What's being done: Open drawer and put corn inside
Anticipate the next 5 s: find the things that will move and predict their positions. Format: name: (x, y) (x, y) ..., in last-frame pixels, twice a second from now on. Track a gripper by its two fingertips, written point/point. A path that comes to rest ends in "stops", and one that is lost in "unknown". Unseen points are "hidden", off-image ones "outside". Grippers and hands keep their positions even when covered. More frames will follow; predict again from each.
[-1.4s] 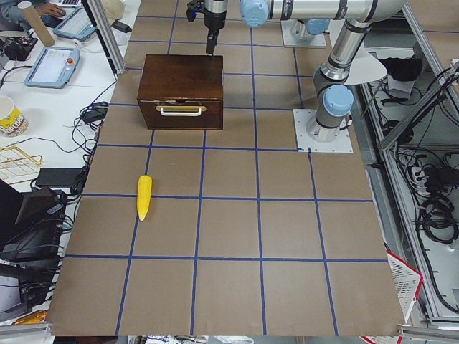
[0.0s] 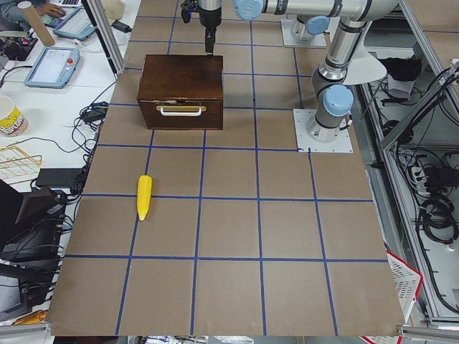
robot's left gripper: (211, 59)/(213, 44) (212, 59)/(214, 44) (212, 60)/(214, 45) (210, 63)/(212, 48) (198, 77)/(199, 60) (189, 107)/(189, 87) (181, 129)/(183, 109) (179, 132)/(181, 112) (180, 130)/(181, 110) (182, 132)/(182, 112) (182, 133)/(183, 114)

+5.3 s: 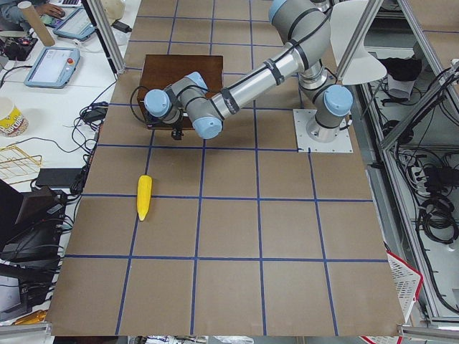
wooden drawer with white handle: (181, 106) (181, 107) (181, 108) (181, 109) (180, 112) (180, 114) (180, 117) (180, 120) stops
robot's left gripper: (182, 134)/(183, 114) (182, 137)/(183, 117) (180, 139)/(182, 119) (180, 142)/(181, 123) (180, 146)/(182, 127) (181, 149)/(182, 129) (180, 154)/(181, 134) (180, 158)/(181, 138) (179, 160)/(180, 139) (175, 169)/(178, 148) (164, 178)/(177, 160)

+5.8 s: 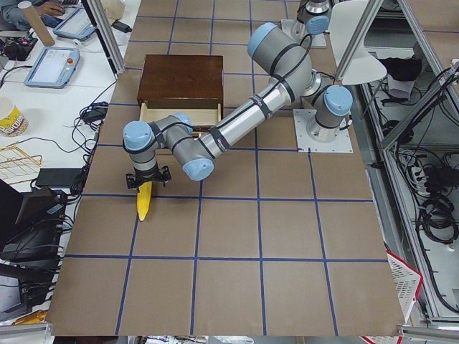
yellow corn cob: (144, 196) (144, 196) (144, 196) (144, 196) (143, 197) (143, 197) (142, 195) (141, 194) (140, 190) (142, 174) (146, 148)
robot's left gripper: (140, 190)/(163, 185) (134, 186)/(157, 186) (133, 185)/(155, 187) (133, 190)/(155, 191) (134, 193)/(154, 194) (140, 195)/(150, 196) (142, 195)/(146, 196) (144, 195)/(145, 195) (143, 194)/(144, 194) (140, 182)/(142, 182) (145, 150)/(147, 150)

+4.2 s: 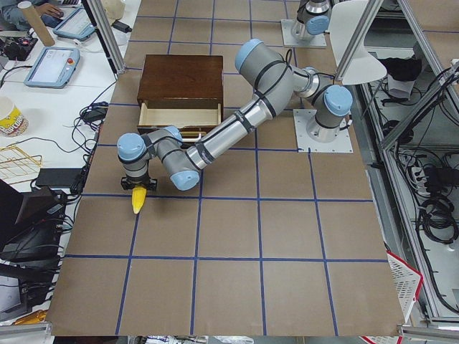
yellow corn cob: (139, 189) (143, 163) (148, 137) (153, 113) (155, 108) (157, 104) (159, 100) (161, 98) (165, 102) (170, 105) (175, 109)
robot's left gripper: (141, 191)/(143, 191) (141, 172)/(143, 171) (148, 138)/(149, 137) (153, 122)/(154, 121) (157, 115)/(157, 114) (157, 112)/(158, 111) (159, 109)/(159, 108) (161, 108)/(161, 107) (164, 111)/(164, 110) (171, 114)/(171, 113) (177, 118)/(177, 116)

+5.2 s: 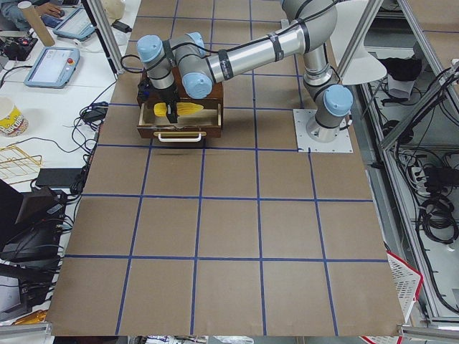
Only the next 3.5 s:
yellow corn cob: (177, 110) (180, 114) (188, 120) stops
robot's left gripper: (179, 119)/(179, 117) (180, 123)/(181, 115) (178, 125)/(180, 110) (178, 113)/(181, 97) (188, 79)/(190, 65) (208, 61)/(210, 47) (213, 62)/(214, 48) (212, 61)/(213, 46)

